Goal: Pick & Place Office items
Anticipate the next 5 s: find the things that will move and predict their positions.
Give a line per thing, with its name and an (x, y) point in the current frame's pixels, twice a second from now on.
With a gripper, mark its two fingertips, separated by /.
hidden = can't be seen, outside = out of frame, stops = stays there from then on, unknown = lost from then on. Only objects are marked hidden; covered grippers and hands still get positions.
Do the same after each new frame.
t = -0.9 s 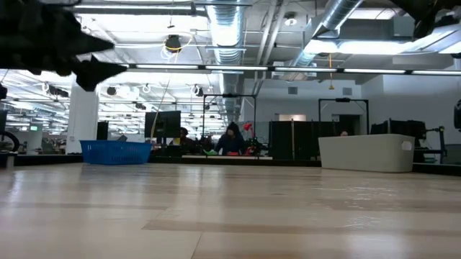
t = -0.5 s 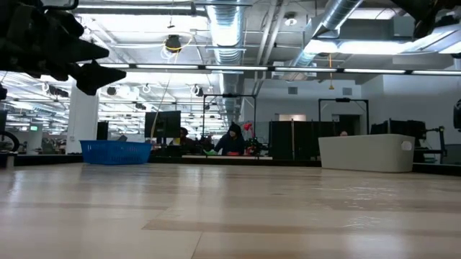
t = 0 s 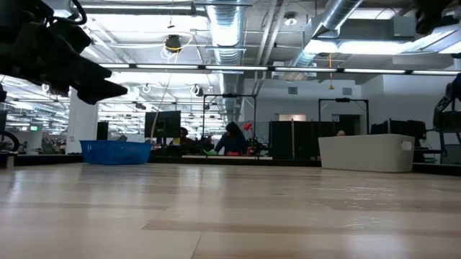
robot's right gripper: outside outside (425, 9)/(388, 36) (382, 52)/(363, 65) (378, 52)/(362, 74) stops

